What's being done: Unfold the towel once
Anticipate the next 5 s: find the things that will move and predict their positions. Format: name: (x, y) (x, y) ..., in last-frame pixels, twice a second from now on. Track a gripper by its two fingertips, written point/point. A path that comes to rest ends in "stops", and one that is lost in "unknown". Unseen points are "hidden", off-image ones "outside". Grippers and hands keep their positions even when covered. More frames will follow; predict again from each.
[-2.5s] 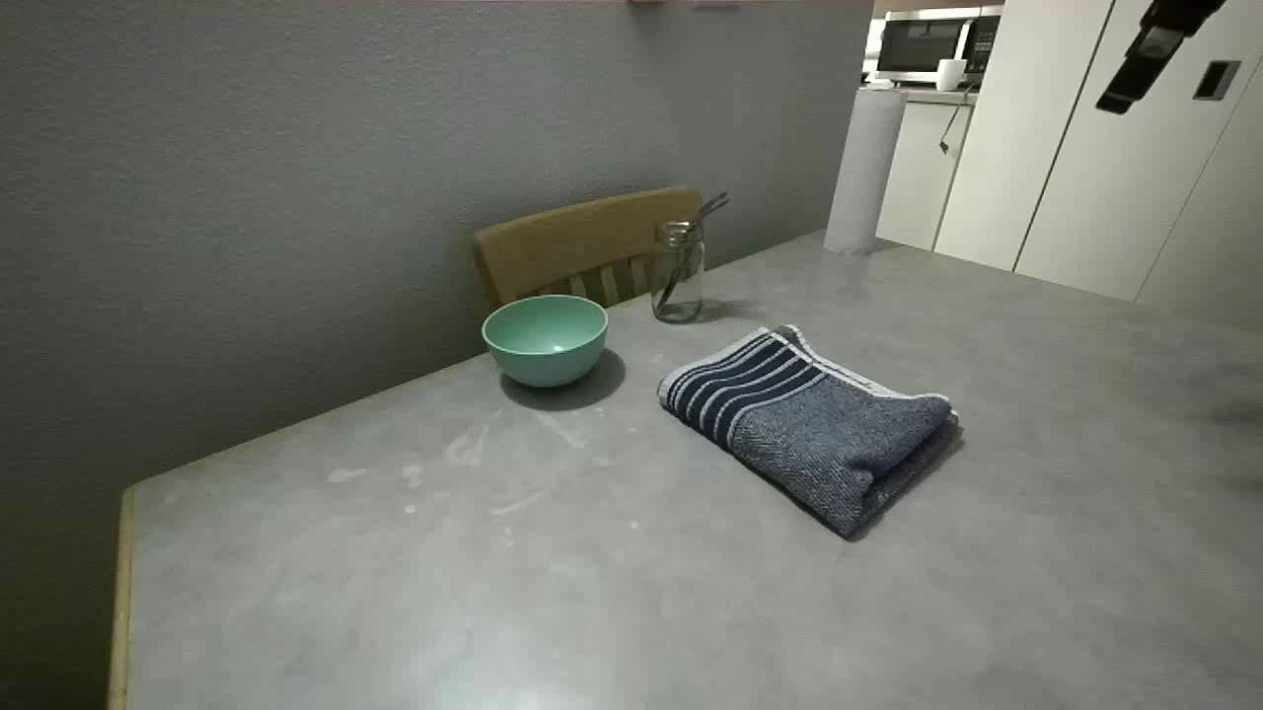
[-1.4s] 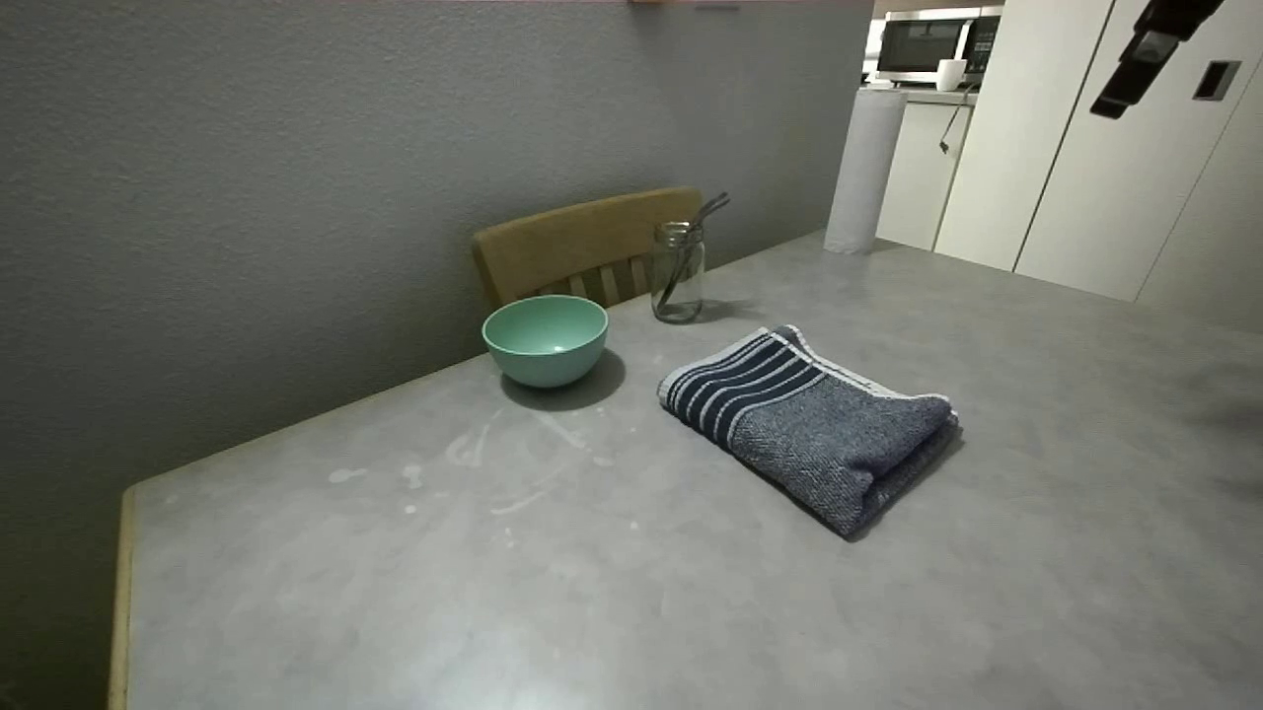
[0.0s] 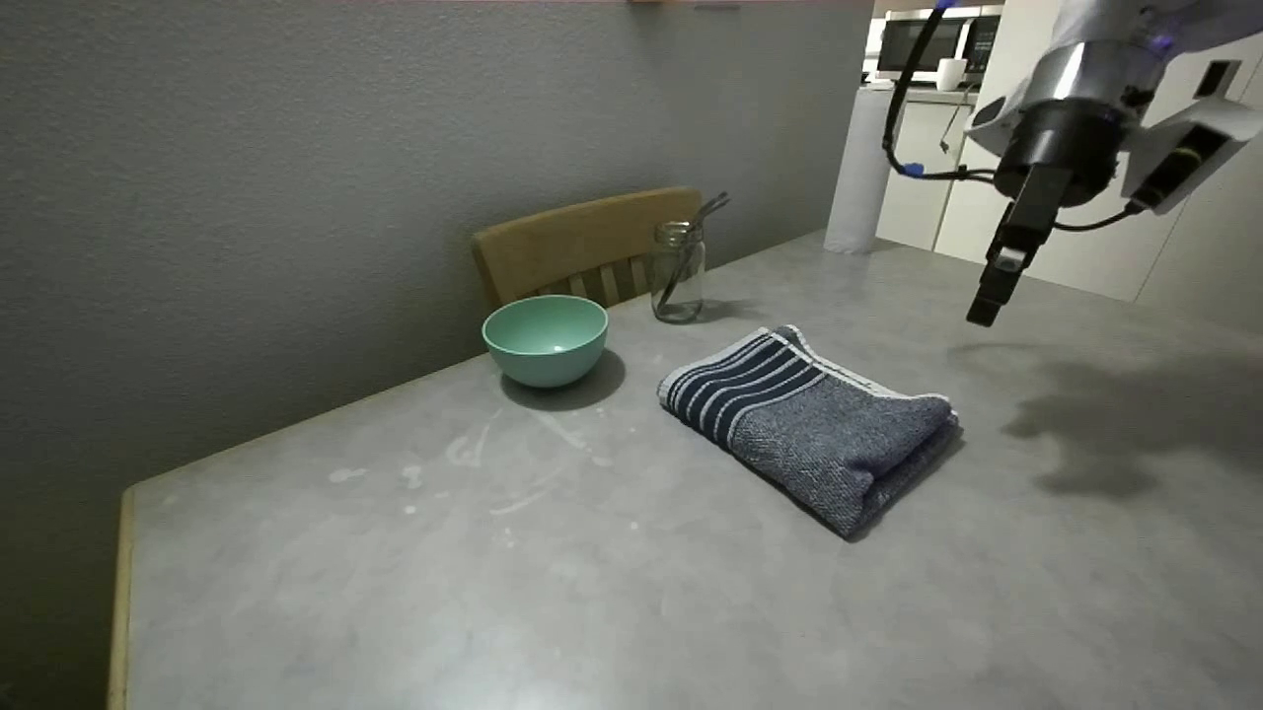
gripper: (980, 325)/(995, 306) (972, 342)/(987, 324) (976, 385)/(971, 367) (999, 411)/(968, 386) (970, 435)/(928, 397) (941, 434)/(898, 393) (936, 426)/(895, 379) (932, 414)/(893, 363) (941, 410)/(904, 357) (941, 414)/(905, 359) (936, 423)/(900, 369)

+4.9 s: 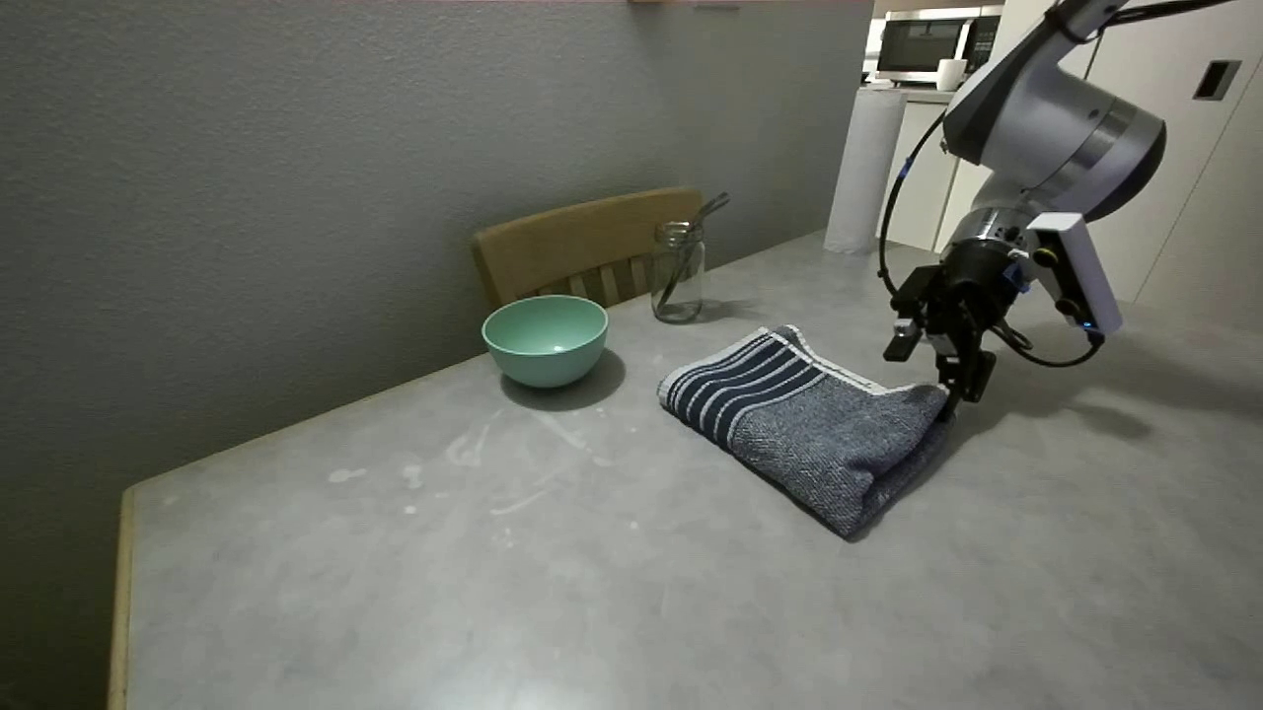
gripper: (937, 423)/(901, 369) (913, 406)/(886, 352) (904, 400)/(883, 347) (912, 417)/(885, 363) (913, 414)/(883, 359) (921, 423)/(887, 370) (905, 422)/(869, 381) (896, 420)/(860, 384) (889, 422)/(864, 399) (879, 419)/(874, 415) (889, 404)/(887, 403)

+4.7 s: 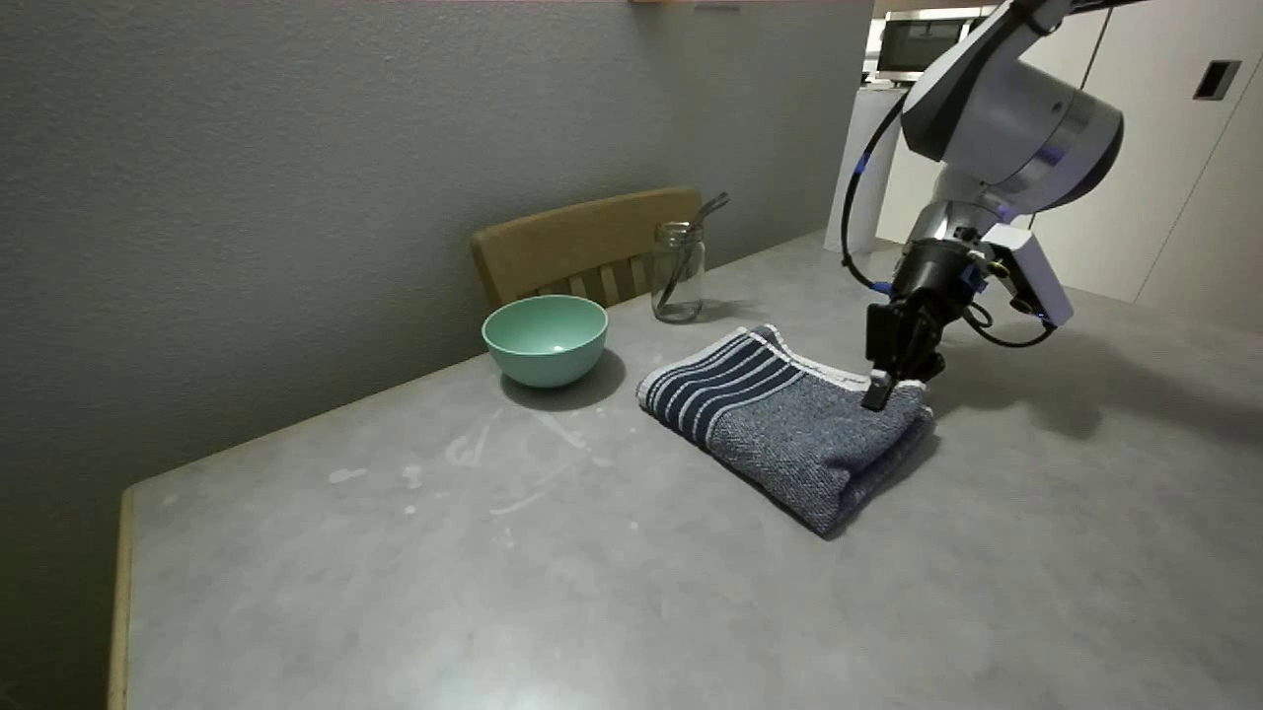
blue striped towel: (789, 424) (800, 426) (806, 430) (823, 446) (821, 444) (818, 443) (816, 442) (814, 445) (813, 452) (814, 463) (817, 472)
gripper: (879, 416)/(877, 415) (890, 398)/(888, 397) (897, 394)/(896, 393) (916, 418)/(916, 418) (877, 413)/(877, 414) (851, 406)/(851, 407) (826, 408)/(826, 409) (805, 420)/(806, 421) (799, 429)/(801, 430) (838, 450)/(842, 450) (844, 463)/(848, 463)

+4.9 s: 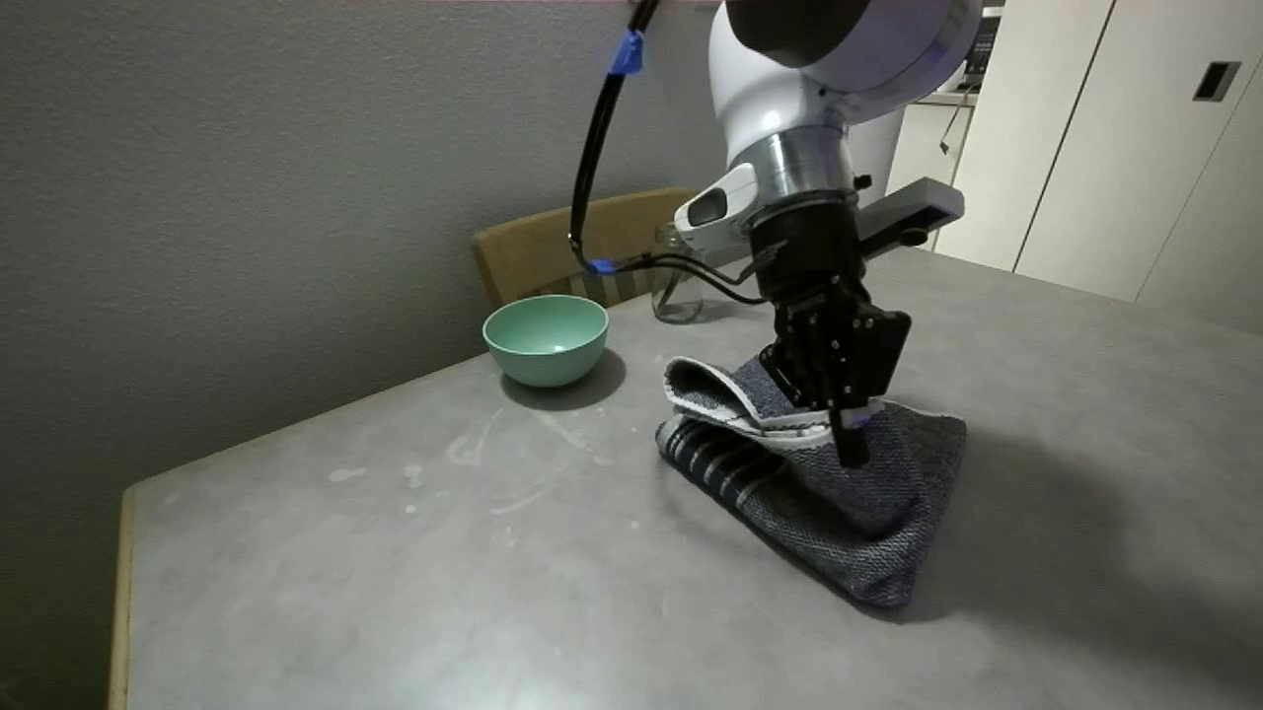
blue striped towel: (817, 471) (816, 474) (815, 476) (814, 478) (812, 484) (808, 492) (799, 499) (797, 503) (795, 506) (782, 513) (757, 531)
gripper: (848, 463)/(851, 463) (823, 455)/(827, 455) (821, 459)/(824, 459) (844, 461)/(848, 460) (841, 471)/(845, 471) (829, 501)/(833, 500) (820, 534)/(823, 534) (816, 551)/(819, 551) (814, 550)/(818, 550) (762, 579)/(765, 580) (711, 626)/(714, 627)

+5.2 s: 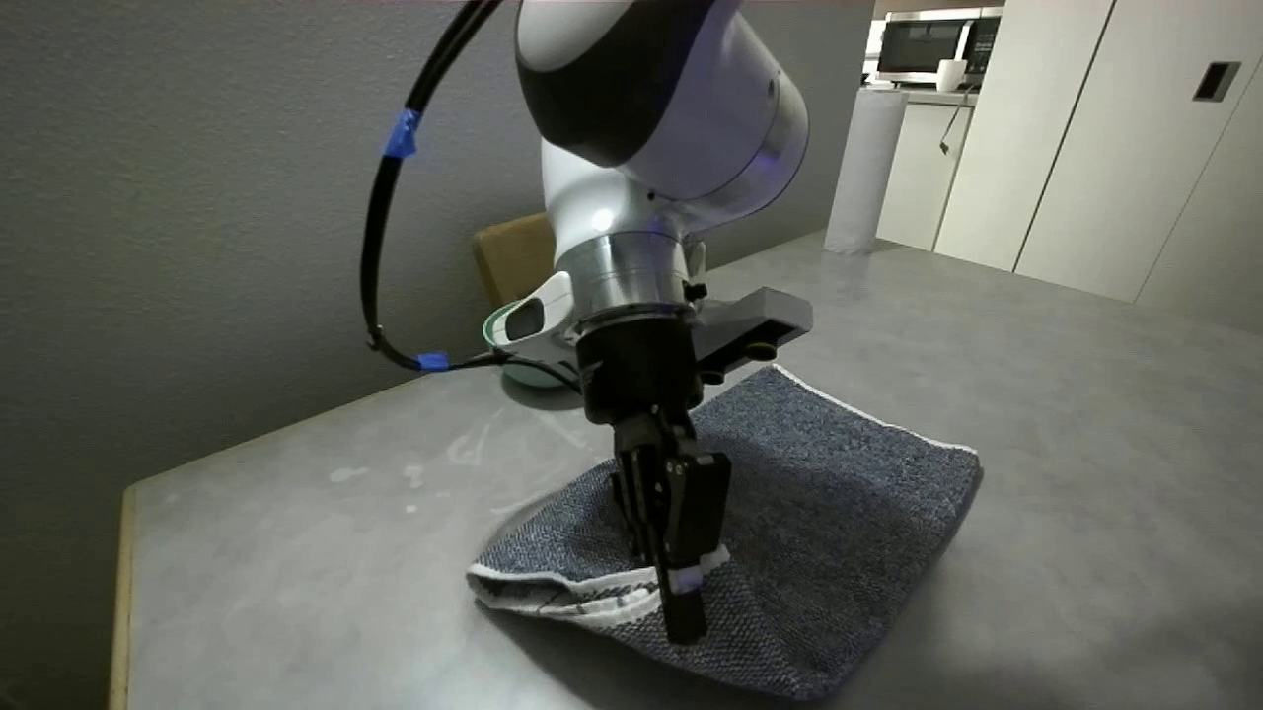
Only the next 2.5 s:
blue striped towel: (746, 540) (724, 558) stops
gripper: (684, 634)/(688, 635) (625, 620)/(666, 632) (606, 555)/(651, 571) (644, 466)/(649, 482) (668, 380)/(627, 402) (665, 374)/(624, 396)

